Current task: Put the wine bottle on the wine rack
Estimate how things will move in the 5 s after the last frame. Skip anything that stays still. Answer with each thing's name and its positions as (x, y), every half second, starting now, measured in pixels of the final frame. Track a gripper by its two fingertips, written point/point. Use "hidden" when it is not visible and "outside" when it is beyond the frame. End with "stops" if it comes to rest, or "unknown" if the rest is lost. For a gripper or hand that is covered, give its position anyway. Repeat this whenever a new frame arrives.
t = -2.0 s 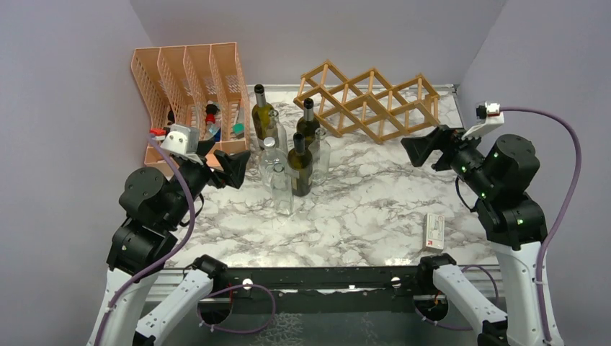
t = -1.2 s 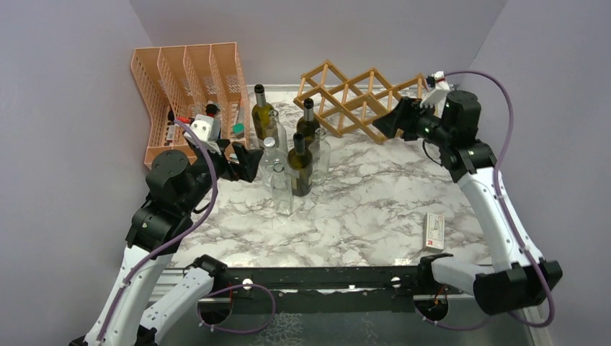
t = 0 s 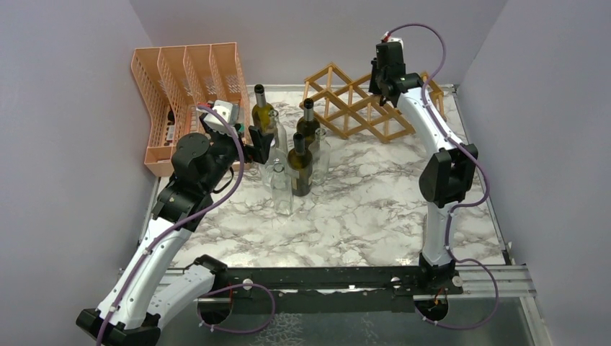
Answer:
clear glass bottle: (320, 158) (320, 158) (320, 158) (320, 158) (320, 158) (321, 158) (333, 160) (356, 159) (365, 156) (369, 153) (373, 152)
robot's left gripper: (241, 124)/(272, 133) (241, 124)/(272, 132) (244, 124)/(275, 133) (241, 123)/(272, 133) (242, 123)/(273, 134) (247, 119)/(277, 134) (261, 113)/(288, 135) (320, 120)/(334, 151) (351, 146)/(364, 177) (360, 145)/(368, 166) (361, 137)/(366, 159)
robot's right gripper: (375, 87)/(380, 87) (376, 86)/(398, 88) (355, 110)/(375, 105) (314, 144)/(328, 135) (310, 136)/(317, 132) (312, 138)/(319, 133) (329, 137)/(336, 133) (366, 138)/(374, 135) (387, 127)/(395, 125) (387, 128)/(395, 126) (392, 144)/(414, 137)

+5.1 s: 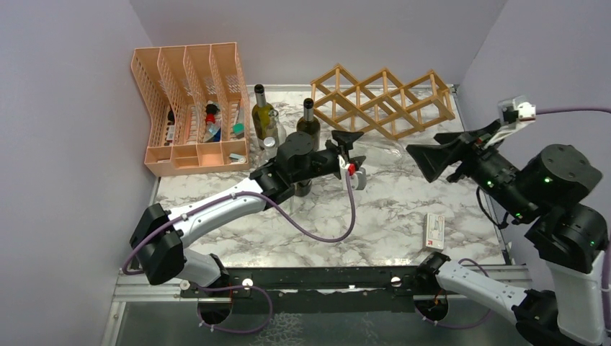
clear glass bottle: (374, 152) (376, 160) (373, 158) (371, 156) (379, 147) (388, 144) (362, 160) (360, 154) (360, 140) (358, 129) (356, 119)
robot's left gripper: (364, 134)/(366, 155) (370, 135)/(365, 152) (369, 140)/(363, 156) (369, 139)/(362, 155) (368, 125)/(363, 152) (338, 105)/(354, 139) (288, 119)/(319, 140) (269, 128)/(302, 145) stops
robot's right gripper: (407, 144)/(431, 134) (378, 161)/(402, 148) (370, 176)/(386, 168) (365, 176)/(383, 168) (374, 167)/(390, 161) (381, 161)/(399, 159) (358, 176)/(374, 175) (355, 167)/(370, 168) (355, 154)/(370, 156) (351, 142)/(365, 145) (349, 129)/(362, 133)

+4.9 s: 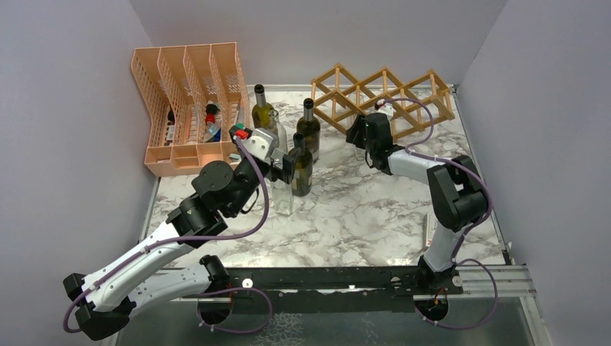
clear glass bottle: (282, 190) (282, 190) (282, 190) (282, 190) (282, 190) (282, 190) (282, 190) (282, 191) (298, 195) (326, 190) (341, 182)
robot's left gripper: (267, 130)/(300, 148) (268, 130)/(300, 148) (268, 130)/(300, 149) (265, 132)/(297, 150) (260, 138)/(292, 153) (249, 141)/(282, 152) (225, 132)/(261, 139) (210, 130)/(248, 134) (229, 141)/(265, 150) (284, 162)/(309, 183) (324, 169)/(341, 196)
robot's right gripper: (349, 131)/(363, 135) (346, 127)/(359, 132) (344, 122)/(364, 129) (356, 118)/(378, 125) (359, 141)/(377, 138) (339, 174)/(349, 162) (285, 193)/(296, 177) (270, 175)/(279, 165) (284, 175)/(289, 169) (331, 164)/(338, 159) (350, 158)/(359, 155)

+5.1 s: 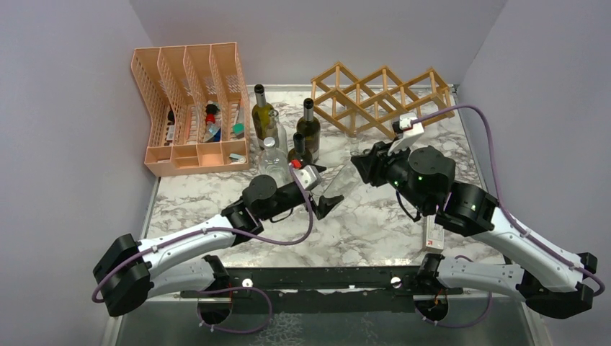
clear glass bottle: (343, 181) (344, 179) (346, 174) (361, 179) (372, 174) (376, 170) (379, 174) (381, 161) (382, 139) (396, 147) (403, 146)
robot's left gripper: (327, 168)/(343, 195) (334, 171)/(349, 199) (336, 173)/(345, 191) (348, 165)/(352, 184) (372, 145)/(370, 161) (374, 150)/(370, 165) (374, 154)/(369, 168) (365, 144)/(364, 173) (314, 123)/(339, 153) (267, 126)/(301, 143) (273, 149)/(304, 165)
robot's right gripper: (353, 157)/(361, 154) (357, 154)/(365, 152) (359, 160)/(375, 158) (386, 170)/(411, 162) (373, 185)/(400, 173) (375, 192)/(395, 181) (375, 193)/(392, 185) (379, 175)/(398, 168) (373, 150)/(392, 147) (391, 168)/(407, 169) (395, 160)/(410, 164)

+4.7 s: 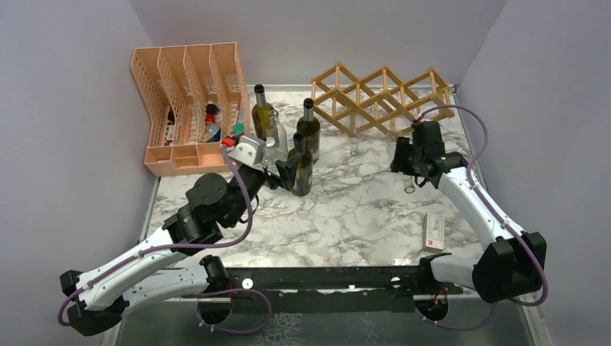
clear glass bottle: (405, 151) (402, 142) (400, 132) (397, 123) (398, 116) stops
robot's left gripper: (268, 138)/(301, 154) (272, 150)/(303, 166) (281, 154)/(310, 174) stops
robot's right gripper: (395, 166)/(410, 169) (394, 154)/(409, 157) (389, 144)/(402, 148) (386, 134)/(398, 139) (386, 126)/(398, 130) (385, 123)/(404, 128) (395, 117)/(416, 123) (363, 148)/(378, 147) (354, 164)/(359, 164) (356, 154)/(360, 153) (372, 161)/(377, 161)

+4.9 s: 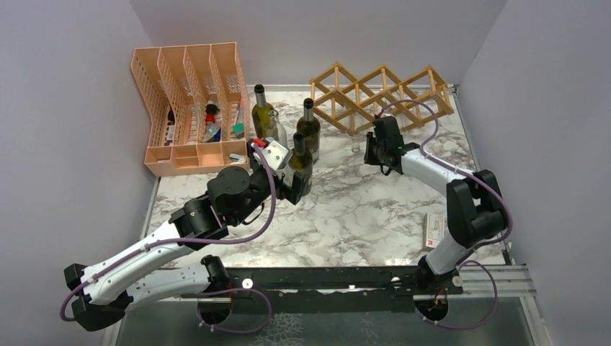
dark green wine bottle: (300, 168) (300, 168) (300, 168) (300, 168) (300, 168) (300, 168) (307, 170) (323, 173) (337, 178) (341, 191) (344, 200)
robot's left gripper: (281, 152)/(310, 173) (281, 152)/(310, 173) (282, 152)/(310, 173) (276, 147)/(306, 165) (254, 135)/(289, 143) (233, 136)/(270, 139) (242, 146)/(277, 150) (297, 176)/(321, 196) (315, 173)/(335, 198) (337, 186)/(347, 218) (342, 195)/(348, 223)
robot's right gripper: (366, 158)/(371, 158) (398, 165)/(402, 166) (400, 156)/(404, 157) (389, 151)/(398, 153) (329, 155)/(342, 148) (291, 155)/(304, 143) (293, 145)/(299, 140) (325, 144)/(331, 139) (340, 156)/(346, 150) (345, 179)/(348, 171) (348, 187)/(351, 177)

